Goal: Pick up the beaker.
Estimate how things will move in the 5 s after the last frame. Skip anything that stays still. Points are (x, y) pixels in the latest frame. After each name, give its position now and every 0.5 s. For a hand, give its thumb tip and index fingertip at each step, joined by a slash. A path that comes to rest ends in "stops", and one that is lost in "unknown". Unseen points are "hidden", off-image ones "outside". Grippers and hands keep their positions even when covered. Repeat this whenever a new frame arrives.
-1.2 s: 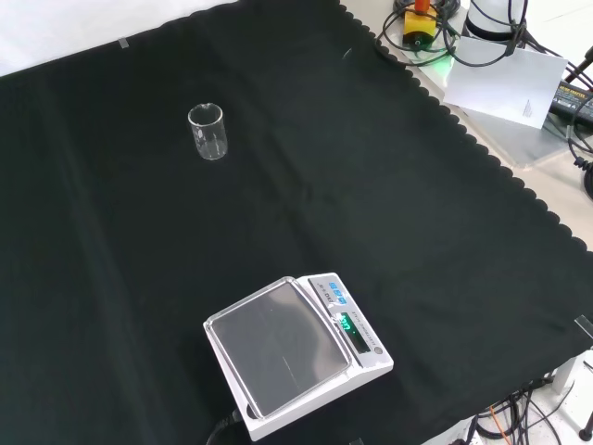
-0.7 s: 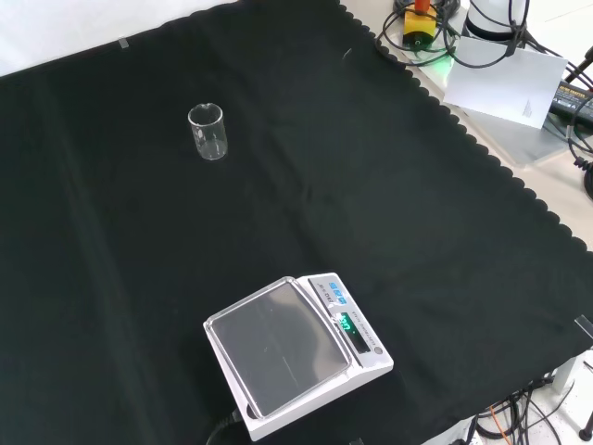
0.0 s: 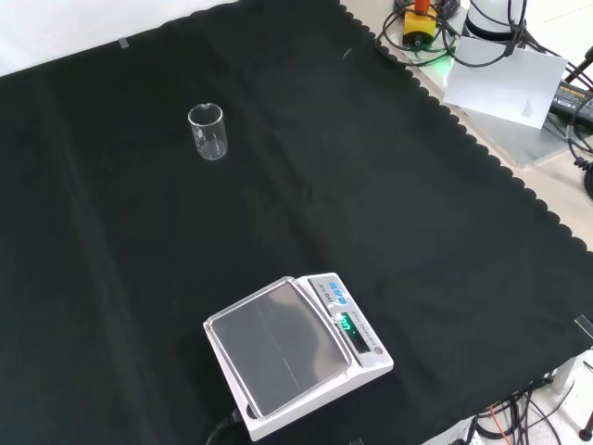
five-fingered robot hand: outside outside (295, 9)/(211, 0) (272, 42)/(188, 16) (256, 72)/(173, 43) (244, 97)/(164, 70) (232, 121)/(155, 98) (222, 143)/(149, 123) (226, 144)/(166, 129) (228, 143)/(183, 133) (226, 148)/(183, 134)

